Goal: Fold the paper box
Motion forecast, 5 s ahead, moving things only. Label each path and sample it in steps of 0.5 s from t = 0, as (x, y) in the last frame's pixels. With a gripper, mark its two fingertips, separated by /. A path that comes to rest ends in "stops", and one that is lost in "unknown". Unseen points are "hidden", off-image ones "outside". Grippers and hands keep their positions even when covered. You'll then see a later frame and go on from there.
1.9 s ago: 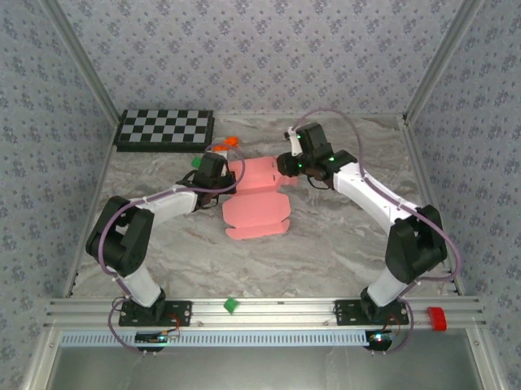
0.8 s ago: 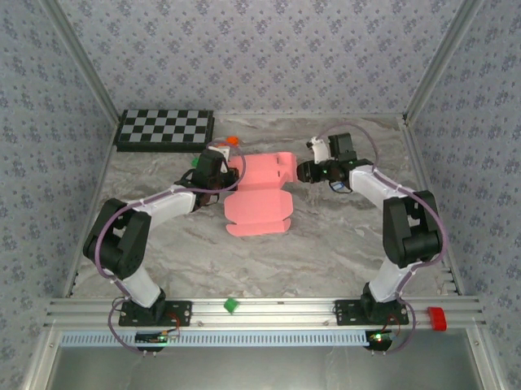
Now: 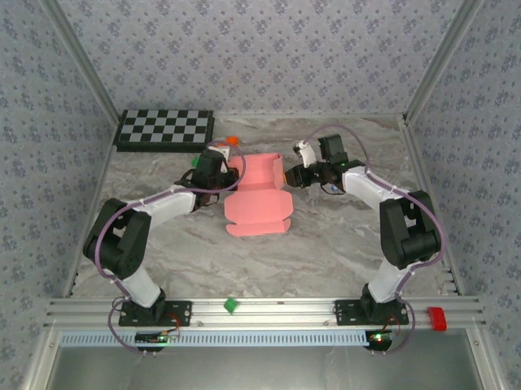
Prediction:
robot's right gripper: (285, 177)/(290, 175) (281, 178)/(286, 175) (275, 177)/(282, 174) (273, 177)/(281, 173) (277, 173)/(283, 170) (281, 169)/(287, 167) (283, 169)/(288, 167) (285, 169)/(288, 168) (284, 169)/(286, 169) (279, 172)/(287, 169) (271, 172)/(284, 169)

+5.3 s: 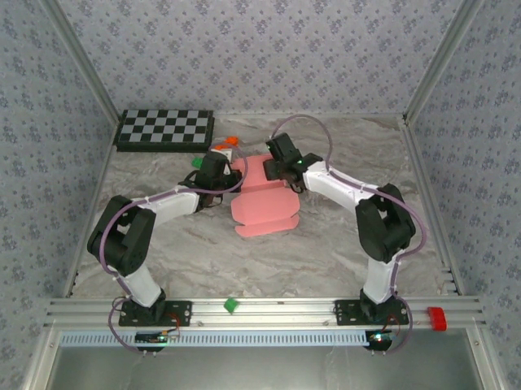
pink paper box: (263, 196) (260, 182) (258, 168) (256, 170) (256, 175) (262, 185) (271, 197) (272, 198) (268, 190) (263, 190) (262, 188)
robot's left gripper: (237, 176)/(238, 176) (234, 178)/(236, 178) (224, 173)/(224, 172) (223, 187)/(224, 185) (226, 192)/(226, 190) (230, 204)/(233, 197) (229, 223)/(242, 200) (209, 212)/(230, 193) (194, 206)/(218, 197) (196, 207)/(220, 202) (213, 205)/(234, 202)
robot's right gripper: (272, 168)/(289, 164) (285, 157)/(304, 155) (303, 175)/(319, 176) (282, 184)/(294, 187) (282, 184)/(285, 185) (288, 193)/(290, 194) (295, 196)/(297, 197) (299, 183)/(301, 183) (284, 167)/(286, 166) (267, 164)/(269, 159) (268, 153)/(277, 138)

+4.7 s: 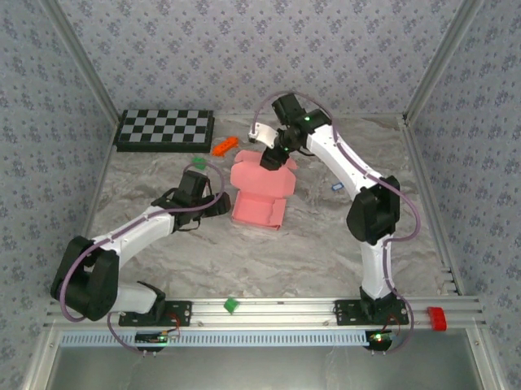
robot's left gripper: (202, 206)/(224, 202) (218, 209)/(238, 206) (236, 210)/(253, 209) (246, 212)/(263, 212) (222, 191)/(239, 192) (232, 176)/(240, 177) (235, 179)/(242, 180) (237, 176)/(241, 177) stops
robot's right gripper: (264, 164)/(269, 151) (284, 146)/(299, 134) (307, 189)/(326, 187) (303, 195)/(320, 196) (296, 192)/(311, 193) (295, 192)/(308, 193) (295, 195)/(307, 196) (294, 197)/(306, 199) (288, 197)/(300, 197) stops

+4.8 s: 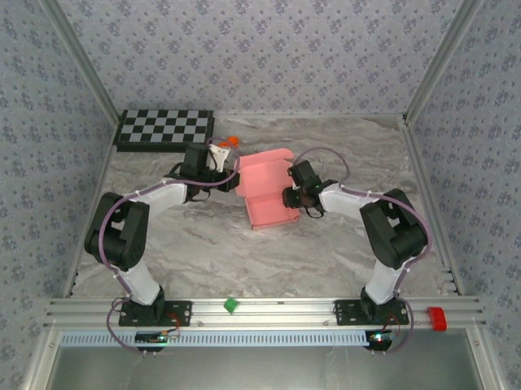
robot's right gripper: (288, 198)/(297, 197) (290, 200)/(297, 198) (292, 200)/(297, 199) (294, 199)/(296, 198) (295, 199)/(297, 198) (294, 200)/(298, 198) (291, 199)/(300, 196) (292, 203)/(301, 200) (296, 209)/(302, 207) (300, 211)/(303, 210) (304, 211)/(306, 210)

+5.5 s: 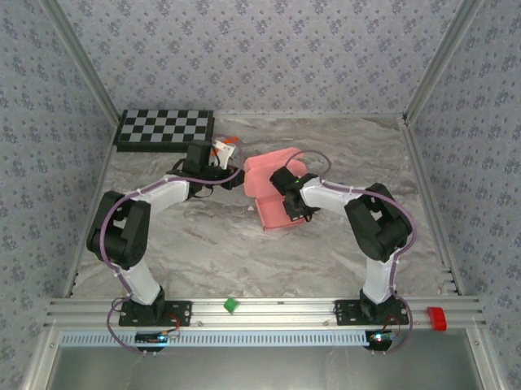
robot's left gripper: (244, 175)/(246, 175) (248, 177)/(249, 177) (249, 176)/(249, 176) (250, 176)/(250, 176) (250, 177)/(252, 178) (243, 168)/(254, 175) (206, 156)/(223, 160) (189, 176)/(207, 177) (188, 181)/(206, 182) stops
robot's right gripper: (304, 211)/(306, 210) (305, 211)/(306, 210) (306, 210)/(307, 209) (299, 210)/(305, 209) (295, 212)/(310, 209) (295, 206)/(315, 204) (321, 192)/(337, 194) (337, 189)/(346, 189) (336, 184)/(342, 184) (335, 186)/(340, 186) (335, 188)/(337, 188)

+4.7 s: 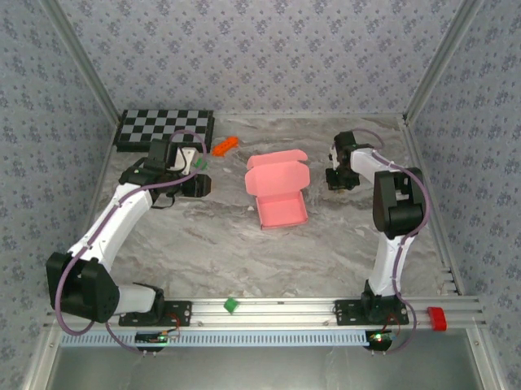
small blue toy: hidden hidden (344, 185) hidden hidden hidden hidden (281, 204) stops
robot's left gripper: (188, 185)/(206, 186) (188, 185)/(206, 186) (188, 185)/(206, 186) (188, 185)/(206, 186) (188, 185)/(206, 186) (188, 185)/(206, 186) (188, 185)/(206, 186) (202, 186)/(220, 188) (230, 177)/(247, 179) (238, 173)/(252, 174) (243, 174)/(255, 174)
robot's right gripper: (334, 188)/(339, 187) (336, 188)/(336, 187) (344, 179)/(344, 179) (322, 189)/(322, 189) (298, 201)/(299, 201) (285, 203)/(285, 203) (273, 203)/(282, 200) (295, 187)/(308, 184) (312, 176)/(327, 174) (305, 168)/(318, 167) (302, 167)/(312, 166)

